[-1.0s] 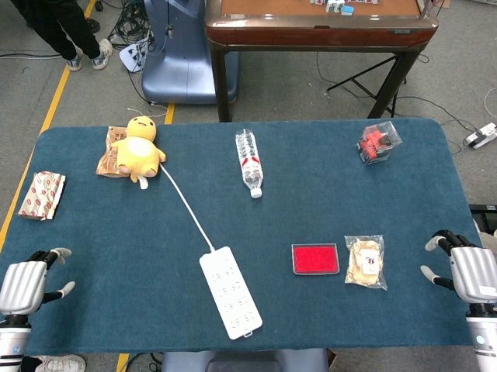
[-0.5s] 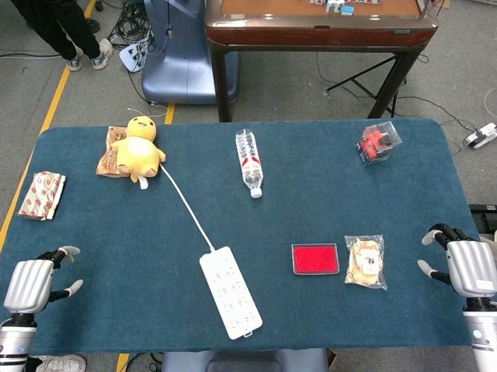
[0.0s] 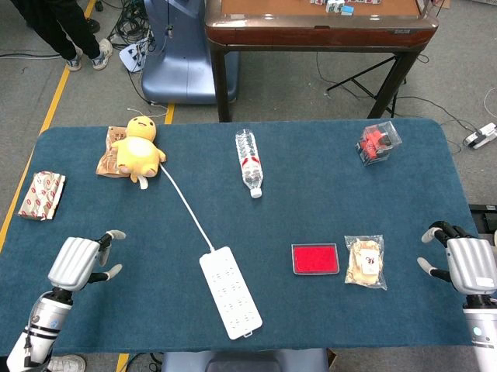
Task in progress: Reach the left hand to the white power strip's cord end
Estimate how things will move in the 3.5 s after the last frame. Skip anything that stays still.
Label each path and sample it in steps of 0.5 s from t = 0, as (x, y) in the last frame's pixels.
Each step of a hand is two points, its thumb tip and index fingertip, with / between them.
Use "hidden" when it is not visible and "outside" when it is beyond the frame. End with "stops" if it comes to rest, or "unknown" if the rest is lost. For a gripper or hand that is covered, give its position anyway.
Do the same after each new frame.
left robot hand: (121, 266)/(124, 236) (156, 258)/(168, 245) (180, 262)/(195, 253) (194, 269)/(208, 260) (203, 272)/(216, 264) (205, 271)/(218, 261) (203, 270)/(216, 261) (195, 263)/(210, 252)

